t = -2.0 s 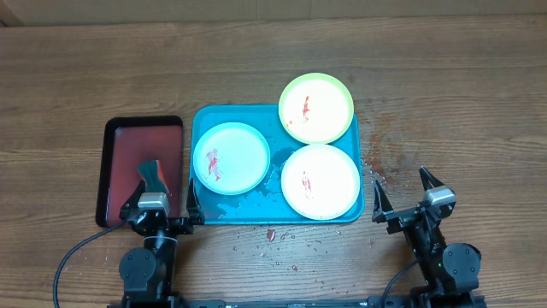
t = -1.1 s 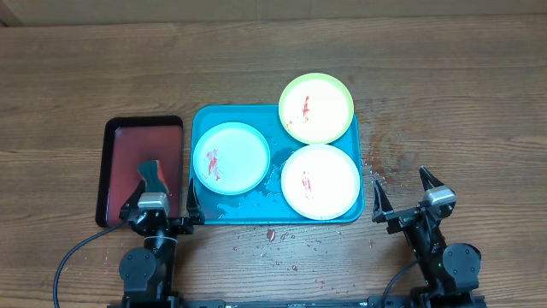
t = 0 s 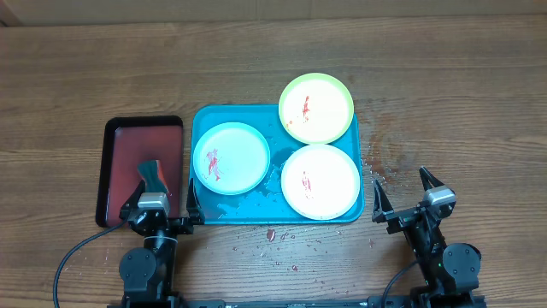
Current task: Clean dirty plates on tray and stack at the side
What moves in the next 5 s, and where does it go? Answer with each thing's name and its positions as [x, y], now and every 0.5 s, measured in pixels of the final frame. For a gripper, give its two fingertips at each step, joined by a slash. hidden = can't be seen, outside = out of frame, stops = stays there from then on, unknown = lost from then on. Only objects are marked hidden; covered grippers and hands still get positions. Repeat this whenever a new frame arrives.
robot's left gripper: [144, 182]/[189, 179] [144, 182]/[189, 179] [143, 184]/[189, 181] [122, 179]/[173, 174] [117, 180]/[169, 173] [115, 150]/[168, 141] [127, 136]/[177, 128] [126, 131]/[171, 117] [100, 130]/[142, 110] [112, 136]/[144, 122] [130, 166]/[157, 154]
robot's right gripper: [376, 181]/[419, 171] [381, 178]/[425, 171] [382, 178]/[426, 171] [379, 178]/[422, 170] [382, 171]/[427, 159] [359, 137]/[399, 129] [342, 120]/[379, 122] [288, 125]/[315, 124] [263, 145]/[279, 144] [268, 151]/[270, 151] [268, 152]/[268, 152]

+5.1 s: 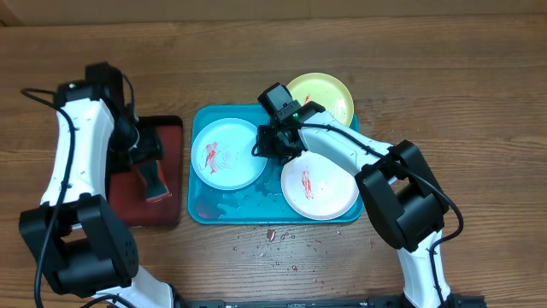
light blue plate: [229, 154] [229, 154] [229, 154] [229, 154] [229, 154] [231, 155] [232, 155] [233, 156] [233, 157] [232, 158] [227, 166]
green and red sponge: [154, 181] [154, 181] [154, 181] [154, 180] [154, 178] [170, 143] [190, 137] [206, 144] [214, 159] [216, 157] [203, 161]
robot's left gripper: [133, 169]/[160, 158] [146, 178]/[164, 171] [146, 180]/[157, 177] [150, 182]/[157, 180] [154, 183]/[154, 183] [167, 137]/[167, 137] [205, 131]/[205, 131] [208, 146]/[208, 146] [223, 159]/[224, 159] [206, 156]/[206, 156] [207, 160]/[207, 160]
robot's right gripper: [268, 152]/[268, 152] [268, 152]/[269, 152] [268, 152]/[269, 152] [268, 152]/[269, 152] [269, 152]/[269, 152] [271, 155]/[271, 155] [272, 157]/[272, 157] [272, 157]/[272, 157] [272, 157]/[272, 157] [272, 162]/[272, 162] [265, 171]/[266, 171]

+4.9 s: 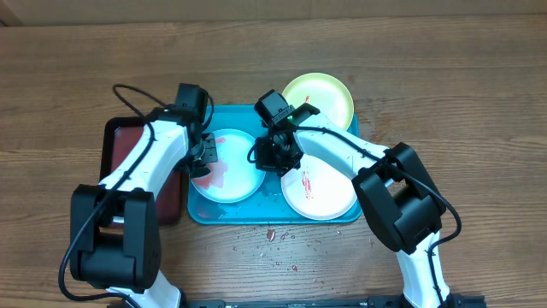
green and red sponge: [202, 161] [206, 160] [210, 159] [236, 157] [228, 151] [216, 165] [243, 165] [236, 165] [229, 164] [222, 163] [197, 130]
robot's left gripper: [197, 161]/[197, 161] [229, 164]/[229, 164] [199, 156]/[199, 156] [243, 158]/[243, 158] [218, 149]/[218, 149] [218, 171]/[218, 171] [244, 167]/[244, 167] [201, 169]/[202, 169] [237, 172]/[237, 172] [213, 162]/[214, 162] [187, 127]/[187, 127]

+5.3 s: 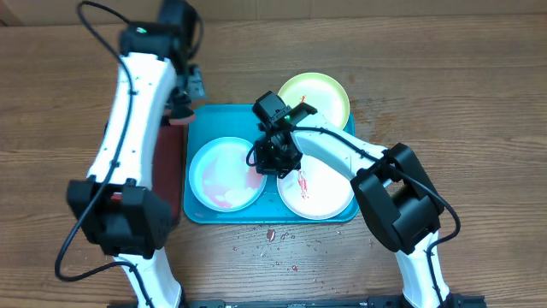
light blue plate: [227, 175] [236, 151] [245, 127] [249, 114] [247, 115] [246, 127] [247, 137] [318, 126] [389, 123] [392, 134] [395, 145]
green and red sponge: [181, 110] [173, 109] [164, 108] [159, 108] [160, 108] [161, 109] [169, 111] [180, 112] [185, 111] stops
robot's left gripper: [176, 100]/[176, 100] [155, 100]/[155, 100] [155, 100]/[156, 100] [155, 100]/[156, 100] [156, 100]/[157, 100] [157, 101]/[158, 101] [167, 105]/[167, 105] [180, 104]/[180, 104] [183, 103]/[183, 103] stops
robot's right gripper: [270, 173]/[270, 173] [293, 135]/[293, 135] [286, 124]/[286, 124] [281, 111]/[281, 111] [279, 112]/[279, 112] [279, 129]/[279, 129] [286, 149]/[286, 149] [388, 122]/[388, 122] [432, 161]/[432, 161] [423, 166]/[435, 175] [375, 152]/[390, 159]

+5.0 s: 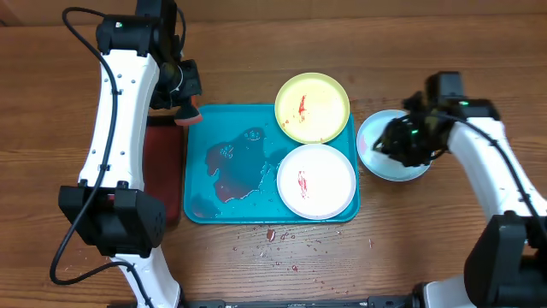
white plate: [316, 181] [316, 181] [314, 181] [302, 185] [276, 182] [245, 175] [245, 171] [246, 166] [248, 160] [250, 160] [253, 162]
green and red sponge: [187, 110] [187, 109] [188, 108] [188, 107] [188, 107] [188, 107] [193, 111] [205, 118] [217, 125] [228, 138] [238, 153]
robot's left gripper: [186, 102]/[186, 101] [186, 101]/[187, 101] [186, 100]/[187, 100] [186, 100]/[187, 100] [187, 99]/[187, 99] [187, 99]/[187, 99] [192, 101]/[193, 101] [196, 102]/[196, 102] [216, 119]/[217, 119] [225, 125]/[225, 125] [239, 150]/[239, 150]
robot's right gripper: [375, 152]/[390, 159] [352, 178]/[365, 179] [345, 183]/[356, 184] [344, 187]/[344, 187] [314, 178]/[314, 178] [287, 181]/[287, 181] [276, 169]/[286, 171] [282, 173]/[282, 173] [284, 168]/[284, 168] [294, 166]/[294, 166] [294, 166]/[294, 166]

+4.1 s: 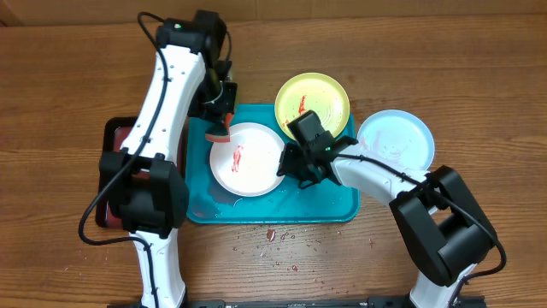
white plate: [248, 159] [251, 161] [254, 162] [256, 163] [256, 163] [256, 163] [253, 164] [248, 167] [242, 175] [239, 180] [238, 181]
green and red sponge: [220, 127] [230, 141] [240, 156] [247, 163] [243, 163] [245, 169] [251, 172] [230, 171] [248, 172] [235, 171] [241, 174]
robot's left gripper: [221, 121]/[221, 121] [225, 128]/[226, 128] [245, 157]/[245, 157] [248, 160]/[248, 160] [242, 158]/[242, 158] [238, 164]/[238, 164] [254, 169]/[254, 169] [227, 168]/[227, 168] [265, 175]/[266, 175] [218, 162]/[218, 162] [248, 190]/[249, 190]
robot's right gripper: [287, 168]/[287, 168] [294, 166]/[294, 166] [294, 166]/[294, 166] [295, 166]/[295, 166] [295, 166]/[295, 166] [295, 166]/[295, 166] [291, 166]/[291, 166] [287, 172]/[287, 172] [279, 182]/[279, 182] stops

